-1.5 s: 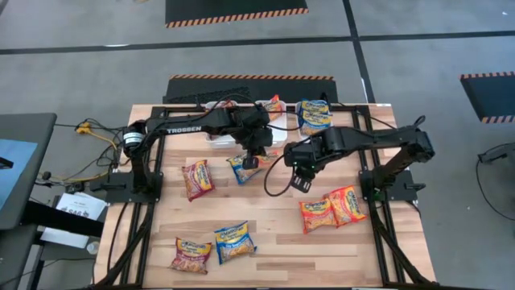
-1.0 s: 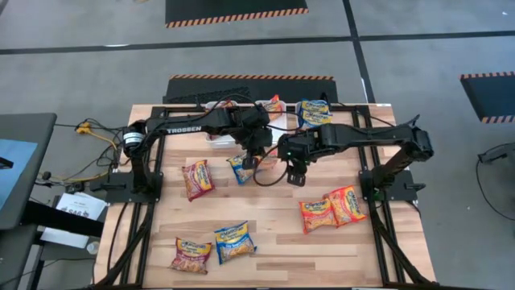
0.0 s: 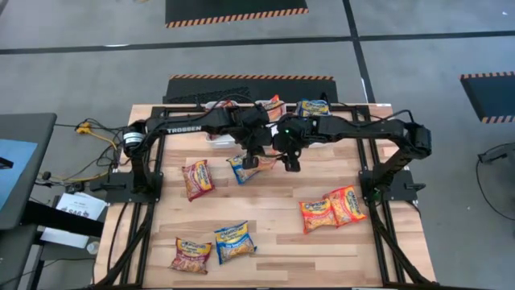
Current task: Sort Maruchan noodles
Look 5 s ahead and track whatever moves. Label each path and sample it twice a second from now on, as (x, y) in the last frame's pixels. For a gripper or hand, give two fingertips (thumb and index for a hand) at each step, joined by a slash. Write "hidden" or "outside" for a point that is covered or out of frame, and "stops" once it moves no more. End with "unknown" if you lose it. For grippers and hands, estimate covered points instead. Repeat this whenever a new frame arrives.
orange noodle packet: (262, 162) (263, 163) (263, 164) (264, 165) (268, 154) (272, 142) (272, 135) (270, 128) (268, 121) stops
robot's left gripper: (265, 155)/(265, 155) (265, 156)/(265, 156) (265, 156)/(265, 156) (269, 156)/(269, 156) (264, 148)/(264, 148) (250, 136)/(250, 136) (245, 124)/(245, 124) (242, 113)/(242, 113) stops
robot's right gripper: (275, 160)/(274, 147) (272, 160)/(268, 147) (271, 164)/(267, 153) (268, 164)/(267, 162) (278, 161)/(278, 161) (278, 142)/(278, 142) (275, 101)/(275, 101) (273, 104)/(273, 104) (273, 110)/(273, 109) (272, 108)/(272, 106) (278, 106)/(277, 100)

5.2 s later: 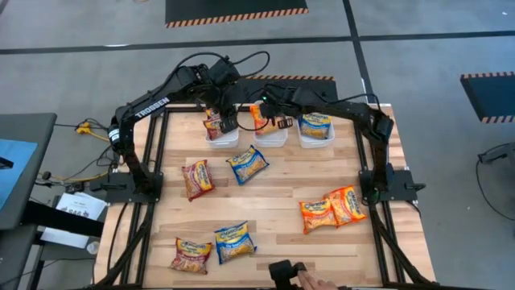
human hand: (301, 281)/(299, 272) (295, 284)/(294, 276) (289, 286)/(288, 280) (288, 283)/(286, 275) (290, 279)/(288, 270) (291, 279)/(288, 270) (293, 281)/(291, 272) outside outside outside outside
robot's left gripper: (236, 115)/(236, 115) (231, 119)/(231, 119) (231, 118)/(231, 118) (231, 118)/(231, 118) (231, 117)/(231, 117) (231, 117)/(231, 117) (228, 119)/(228, 119) (210, 132)/(210, 132) (208, 157)/(208, 157) (203, 187)/(203, 187) (210, 200)/(209, 206)
robot's right gripper: (277, 105)/(276, 99) (266, 127)/(266, 121) (265, 137)/(265, 131) (261, 131)/(262, 125) (259, 120)/(261, 115) (261, 120)/(262, 114) (261, 116)/(263, 110) (277, 106)/(279, 99) (293, 126)/(296, 122) (290, 158)/(293, 153) (292, 184)/(295, 178)

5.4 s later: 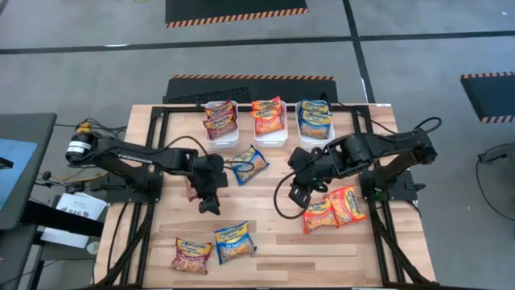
blue noodle packet: (234, 242) (236, 244) (238, 245) (239, 248) (237, 242) (233, 228) (232, 223) (235, 219) (238, 216) (240, 215) (245, 213)
robot's left gripper: (220, 207)/(220, 214) (225, 225)/(227, 232) (227, 238)/(230, 244) (230, 244)/(230, 245) (232, 238)/(232, 238) (227, 224)/(227, 224) (227, 220)/(227, 220) (230, 218)/(230, 218) (237, 213)/(237, 213) (237, 212)/(237, 212) (241, 209)/(241, 209)
robot's right gripper: (291, 187)/(295, 180) (289, 187)/(292, 180) (290, 190)/(293, 183) (290, 190)/(293, 183) (289, 189)/(293, 180) (275, 196)/(278, 183) (269, 210)/(271, 198) (258, 209)/(259, 196) (249, 206)/(250, 194) (249, 218)/(248, 206) (251, 211)/(251, 208)

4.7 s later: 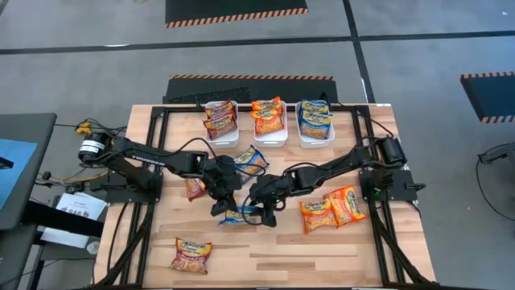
blue noodle packet: (241, 215) (247, 211) (254, 207) (272, 170) (311, 118) (313, 123) (314, 127) stops
human hand: outside outside outside outside outside outside outside (364, 287)/(365, 280) (369, 288)/(371, 282) (374, 288)/(377, 284) outside
robot's left gripper: (238, 211)/(238, 211) (241, 206)/(241, 206) (244, 190)/(244, 190) (243, 154)/(243, 154) (241, 129)/(241, 129) (238, 118)/(238, 118) (238, 118)/(238, 118) (237, 120)/(237, 120) (237, 118)/(237, 118) (233, 115)/(234, 117) (235, 123)/(236, 126)
robot's right gripper: (249, 216)/(249, 206) (251, 210)/(251, 210) (260, 208)/(260, 207) (285, 170)/(285, 169) (320, 115)/(320, 115) (324, 119)/(324, 119) (322, 127)/(322, 126) (324, 122)/(325, 114) (329, 127)/(331, 117) (327, 112)/(332, 102) (315, 127)/(323, 119)

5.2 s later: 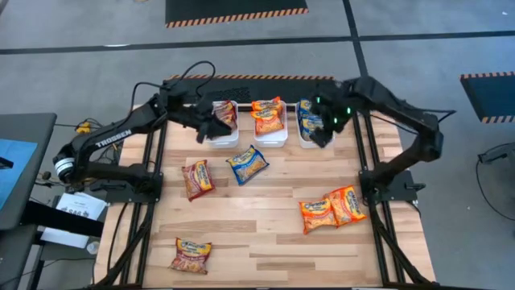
orange noodle packet: (318, 215) (318, 215) (318, 215) (318, 215) (321, 215) (322, 216) (319, 214) (306, 200) (288, 170) (271, 122) (269, 125)
robot's left gripper: (232, 128)/(231, 131) (221, 138)/(220, 142) (221, 153)/(219, 157) (223, 146)/(223, 150) (222, 139)/(224, 143) (222, 135)/(225, 139) (222, 135)/(225, 139) (222, 135)/(225, 138) (222, 135)/(225, 138) (221, 130)/(224, 133) (222, 98)/(226, 102)
robot's right gripper: (317, 142)/(324, 134) (321, 187)/(330, 179) (320, 206)/(324, 196) (319, 210)/(320, 198) (319, 210)/(319, 199) (323, 213)/(323, 206) (317, 210)/(317, 210) (305, 192)/(305, 191) (292, 166)/(292, 166) (274, 117)/(274, 117) (268, 113)/(268, 113)

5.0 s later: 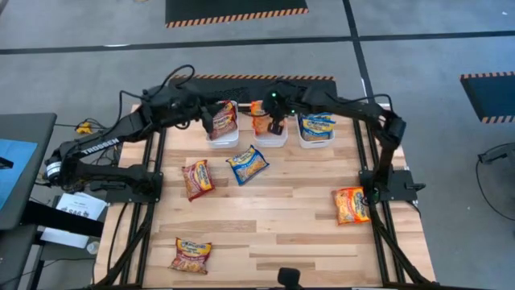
maroon noodle packet: (191, 256) (191, 256) (191, 256) (191, 256) (191, 256) (191, 256) (191, 256) (191, 256) (190, 262) (188, 266) (189, 269)
robot's left gripper: (222, 98)/(226, 102) (215, 86)/(219, 90) (215, 90)/(219, 94) (215, 101)/(219, 106) (207, 159)/(209, 162) (191, 192)/(193, 197) (194, 212)/(195, 218) (194, 227)/(195, 233) (196, 245)/(196, 251) (194, 253)/(195, 259) (193, 259)/(193, 259)
robot's right gripper: (268, 113)/(268, 113) (269, 121)/(270, 120) (270, 122)/(271, 118) (271, 118)/(274, 108) (276, 117)/(278, 106) (278, 126)/(280, 115) (276, 131)/(277, 120) stops

